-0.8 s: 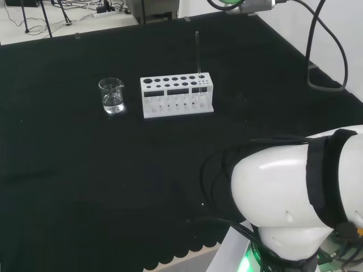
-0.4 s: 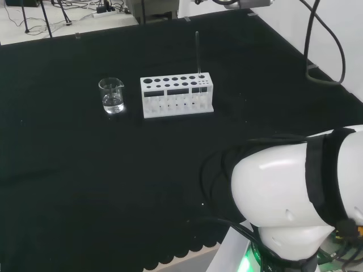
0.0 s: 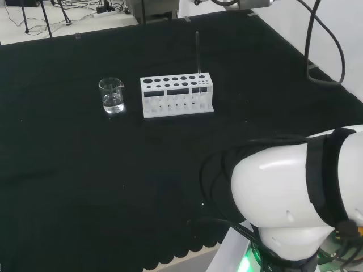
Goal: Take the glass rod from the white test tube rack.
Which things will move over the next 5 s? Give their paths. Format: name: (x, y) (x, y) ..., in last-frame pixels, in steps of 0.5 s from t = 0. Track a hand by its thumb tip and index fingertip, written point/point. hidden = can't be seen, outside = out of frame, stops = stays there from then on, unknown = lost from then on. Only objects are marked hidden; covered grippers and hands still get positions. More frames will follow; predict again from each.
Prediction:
white robot hand: outside outside outside outside outside outside outside outside (187, 20)/(184, 15) (190, 30)/(188, 25) (192, 38)/(190, 33)

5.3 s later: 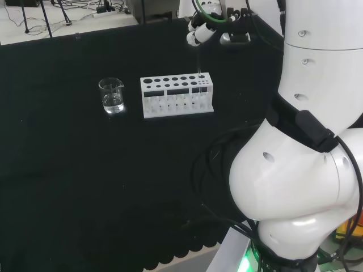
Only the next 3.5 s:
glass rod: (199, 69) (199, 69) (199, 69) (199, 69) (198, 68) (199, 59) (202, 40) (204, 23)
white robot hand: (192, 42)/(190, 37) (193, 41)/(191, 36) (194, 44)/(192, 39) (195, 47)/(192, 42) (197, 48)/(193, 44) (199, 41)/(195, 37) (203, 21)/(198, 17) (204, 3)/(200, 0)

